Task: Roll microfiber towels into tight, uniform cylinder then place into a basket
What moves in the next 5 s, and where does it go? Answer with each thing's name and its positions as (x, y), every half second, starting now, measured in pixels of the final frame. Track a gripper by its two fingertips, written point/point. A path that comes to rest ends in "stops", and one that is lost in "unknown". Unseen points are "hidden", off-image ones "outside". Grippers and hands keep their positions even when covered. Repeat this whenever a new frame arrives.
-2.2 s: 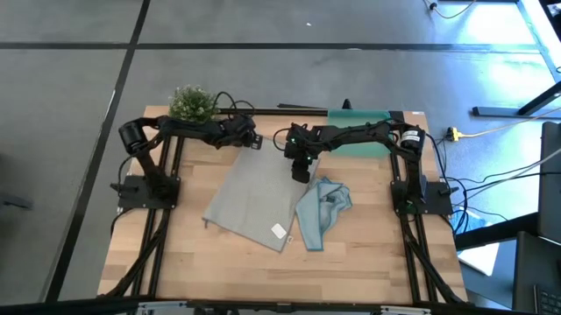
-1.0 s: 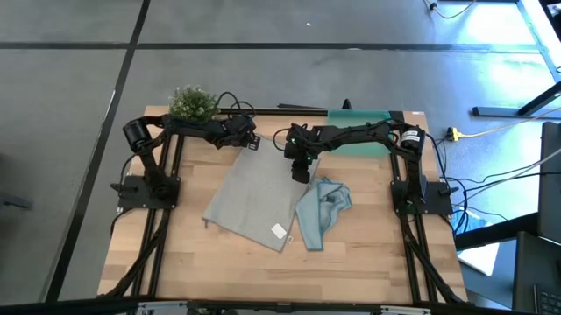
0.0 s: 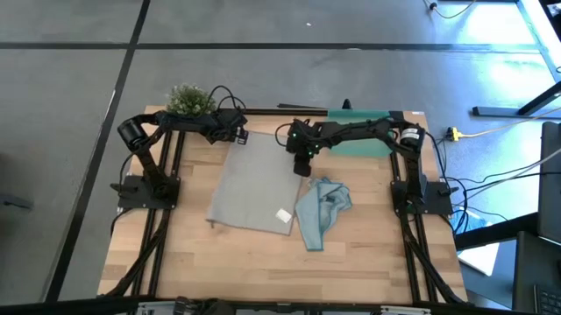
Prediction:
gray microfiber towel: (259, 182) (267, 176) (268, 174) (268, 174) (268, 174) (268, 174) (268, 174) (268, 174) stops
robot's left gripper: (227, 134)/(231, 135) (226, 135)/(230, 136) (236, 127)/(240, 129) (226, 160)/(230, 162) (213, 209)/(217, 210) (221, 215)/(225, 216) (217, 214)/(221, 215) (214, 209)/(214, 209) (193, 194)/(193, 194) stops
robot's right gripper: (296, 161)/(297, 157) (306, 153)/(307, 150) (305, 154)/(306, 151) (309, 160)/(309, 157) (305, 171)/(305, 167) (304, 173)/(304, 170) (304, 173)/(304, 170) (303, 183)/(303, 179) (300, 206)/(297, 202) (284, 220)/(281, 216) (279, 226)/(276, 222)

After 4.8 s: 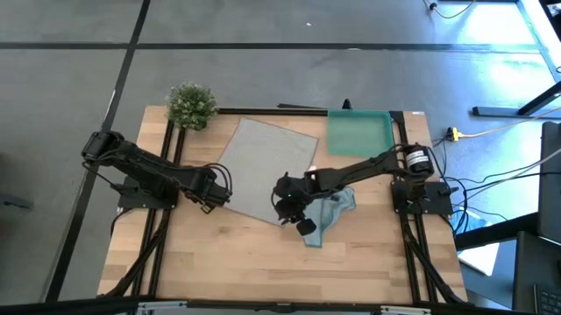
gray microfiber towel: (264, 171) (264, 171) (264, 171) (265, 168) (265, 165) (268, 159) (269, 155) (272, 152) (273, 148) stops
robot's left gripper: (195, 192)/(195, 192) (195, 192)/(195, 192) (195, 192)/(195, 192) (193, 192)/(193, 192) (196, 183)/(196, 183) (202, 172)/(202, 172) (206, 165)/(206, 165) (220, 153)/(220, 153) (228, 141)/(228, 141) (230, 132)/(230, 132) (232, 125)/(232, 125)
robot's right gripper: (282, 226)/(280, 222) (281, 229)/(277, 222) (283, 227)/(280, 219) (283, 221)/(283, 221) (286, 209)/(286, 209) (293, 188)/(293, 188) (298, 175)/(298, 175) (303, 157)/(303, 157) (311, 139)/(311, 139) (315, 129)/(315, 129) (314, 126)/(314, 126)

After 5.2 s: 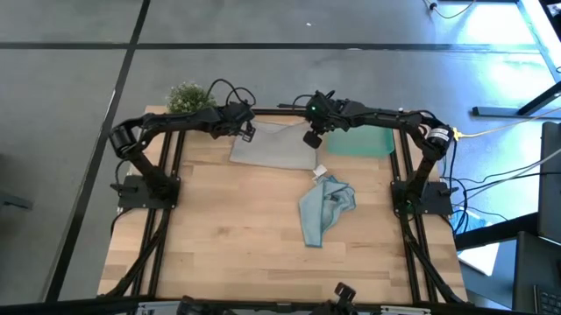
gray microfiber towel: (275, 145) (275, 146) (275, 146) (274, 147) (269, 153) (264, 158) (263, 159) (264, 162) (266, 167) stops
robot's left gripper: (235, 125)/(235, 125) (236, 125)/(236, 125) (236, 127)/(240, 128) (240, 144)/(243, 145) (226, 163)/(229, 165) (230, 158)/(233, 160) (228, 151)/(231, 154) (229, 160)/(232, 163) (234, 178)/(237, 181) (239, 163)/(242, 166) (234, 172)/(237, 175)
robot's right gripper: (314, 125)/(314, 125) (314, 125)/(315, 124) (308, 128)/(312, 122) (302, 151)/(306, 146) (307, 151)/(310, 146) (298, 144)/(302, 139) (286, 166)/(288, 160) (292, 154)/(295, 148) (295, 144)/(299, 139) (283, 155)/(284, 150) (295, 161)/(297, 155)

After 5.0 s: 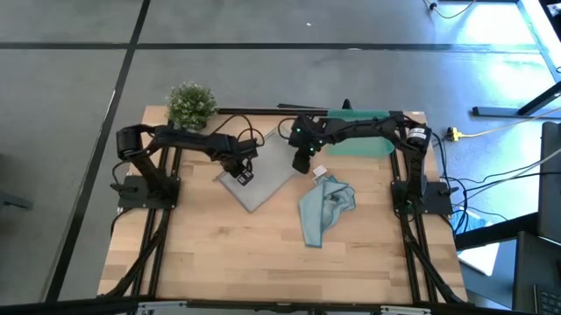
robot's left gripper: (234, 172)/(237, 175) (237, 185)/(240, 188) (250, 172)/(252, 175) (261, 162)/(263, 165) (266, 154)/(268, 156) (269, 152)/(271, 155) (272, 143)/(274, 146) (263, 126)/(265, 129) (275, 135)/(276, 138) (284, 157)/(285, 160) (279, 145)/(281, 148)
robot's right gripper: (295, 161)/(297, 155) (298, 146)/(301, 140) (293, 144)/(296, 138) (293, 152)/(294, 146) (294, 155)/(296, 149) stops

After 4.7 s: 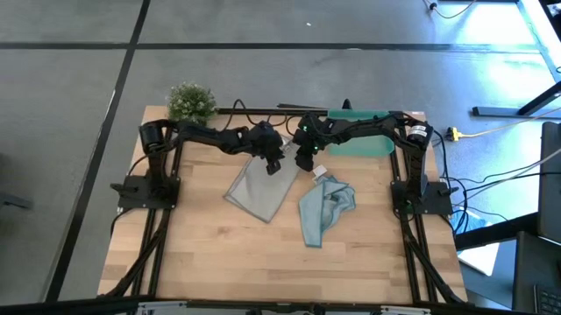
robot's left gripper: (284, 153)/(285, 157) (276, 138)/(278, 141) (269, 132)/(271, 135) (270, 123)/(273, 126) (255, 147)/(256, 150) (250, 175)/(251, 178) (250, 177)/(251, 180) (252, 190)/(253, 193) (255, 177)/(256, 180) (249, 170)/(250, 174) (240, 178)/(241, 182)
robot's right gripper: (295, 159)/(297, 154) (295, 159)/(297, 154) (295, 159)/(297, 154) (295, 160)/(297, 154) (296, 158)/(297, 152) (295, 152)/(297, 147) (293, 177)/(292, 171) (293, 167)/(293, 160) (291, 173)/(291, 166) (293, 186)/(290, 179) (301, 212)/(298, 205)

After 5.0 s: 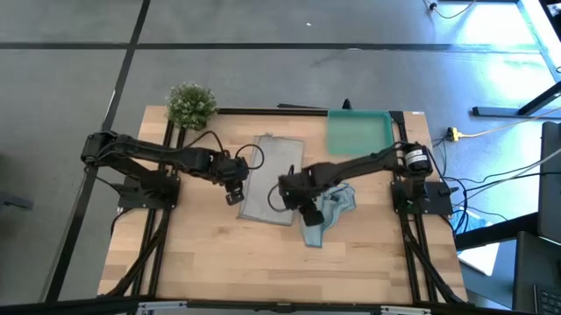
gray microfiber towel: (272, 179) (272, 179) (272, 179) (272, 179) (272, 179) (270, 174) (268, 168) (269, 159) (273, 155) stops
robot's left gripper: (240, 178)/(241, 182) (240, 180)/(241, 184) (241, 179)/(242, 183) (241, 179)/(242, 183) (241, 179)/(242, 183) (241, 179)/(242, 183) (234, 180)/(235, 184) (230, 180)/(231, 184) (230, 176)/(231, 180) (229, 173)/(231, 177) (232, 171)/(234, 175)
robot's right gripper: (301, 212)/(298, 205) (291, 223)/(287, 215) (290, 224)/(287, 216) (291, 224)/(288, 216) (292, 222)/(290, 217) (286, 210)/(286, 209) (277, 190)/(277, 190) (278, 160)/(278, 160) (294, 154)/(294, 154) (295, 156)/(296, 155) (295, 154)/(300, 147)

